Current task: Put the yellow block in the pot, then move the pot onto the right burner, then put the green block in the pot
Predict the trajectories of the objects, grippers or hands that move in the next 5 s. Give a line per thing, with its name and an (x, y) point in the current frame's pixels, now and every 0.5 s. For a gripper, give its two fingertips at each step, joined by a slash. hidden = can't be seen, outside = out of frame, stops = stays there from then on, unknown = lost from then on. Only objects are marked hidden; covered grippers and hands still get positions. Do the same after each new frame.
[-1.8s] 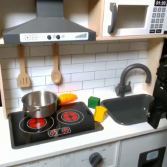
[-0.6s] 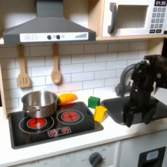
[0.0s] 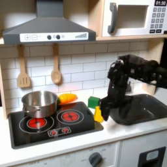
gripper: (108, 118)/(122, 116) (97, 112)/(111, 110) (95, 109)/(109, 107) (95, 109)/(109, 107) (93, 106)/(107, 105) (88, 103)/(102, 102) (95, 99)/(108, 99) (101, 102)/(115, 102) (103, 108)/(117, 107) (98, 109)/(111, 109) (96, 112)/(109, 112)

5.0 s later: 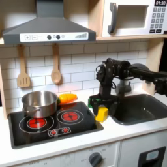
yellow block: (102, 114) (103, 114) (103, 114) (103, 113) (103, 110) (98, 105) (91, 102) (80, 100) (69, 99) (60, 93) (53, 92)
gripper: (96, 112)/(109, 112) (97, 114)/(110, 113) (97, 117)/(110, 116) (99, 118)/(106, 118) (99, 115)/(106, 115) (98, 110)/(105, 109) (86, 105)/(94, 104) (76, 102)/(84, 101) (65, 103)/(73, 102) (55, 97)/(63, 96) (49, 94)/(57, 92)

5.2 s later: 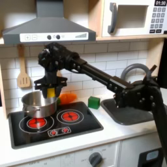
yellow block: (51, 91) (47, 97) (46, 101) (46, 105) (46, 106) (45, 106) (45, 106) (45, 106) (46, 107) (49, 106) (56, 105)
steel pot: (40, 104) (40, 104) (40, 104) (40, 104) (40, 104) (40, 104) (40, 104) (40, 105) (39, 107) (42, 106) (50, 104)
orange toy carrot: (67, 99) (67, 99) (67, 99) (67, 99) (67, 99) (67, 99) (67, 99) (67, 99) (67, 99) (67, 99) (72, 98)
gripper: (46, 94)/(54, 93) (42, 100)/(50, 98) (39, 102)/(47, 100) (35, 101)/(46, 99) (35, 97)/(49, 95) (42, 96)/(55, 94) (46, 104)/(59, 102) (54, 104)/(58, 103) (57, 103)/(58, 103) (60, 102)/(60, 102) (67, 102)/(67, 102)

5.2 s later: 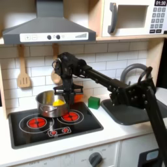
yellow block: (59, 105) (64, 106) (69, 107) (72, 108) (74, 108) stops
steel pot: (53, 104) (59, 105) (63, 106) (66, 107) (68, 108) stops
gripper: (70, 101)/(70, 101) (75, 102)/(76, 102) (80, 103)/(80, 103) (83, 104)/(84, 104) (85, 105)/(86, 105) (84, 103)/(89, 103) (81, 94)/(94, 94) (85, 90)/(97, 90) (89, 93)/(101, 92) (90, 96)/(101, 95) (88, 98)/(99, 97)

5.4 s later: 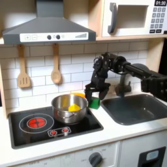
gripper: (88, 99)/(99, 97) (88, 97)/(99, 95) (91, 94)/(100, 91) (92, 99)/(100, 95) (92, 100)/(101, 96) (94, 101)/(102, 96) (93, 101)/(102, 97) (93, 102)/(100, 97) (89, 106)/(97, 101) (89, 108)/(96, 102) (90, 106)/(94, 103)

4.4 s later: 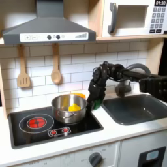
green block: (95, 103) (95, 103) (94, 98) (97, 89) (99, 80) (95, 86) (88, 91) (85, 94) (82, 98) (79, 102) (79, 103)
gripper: (89, 108)/(96, 102) (90, 106)/(94, 103) (90, 101)/(94, 98) (93, 86)/(97, 85) (93, 82)/(98, 80) (90, 87)/(94, 84) (83, 92)/(88, 89) (77, 97)/(82, 93) (73, 104)/(78, 100) (72, 101)/(82, 95) (74, 88)/(85, 85)

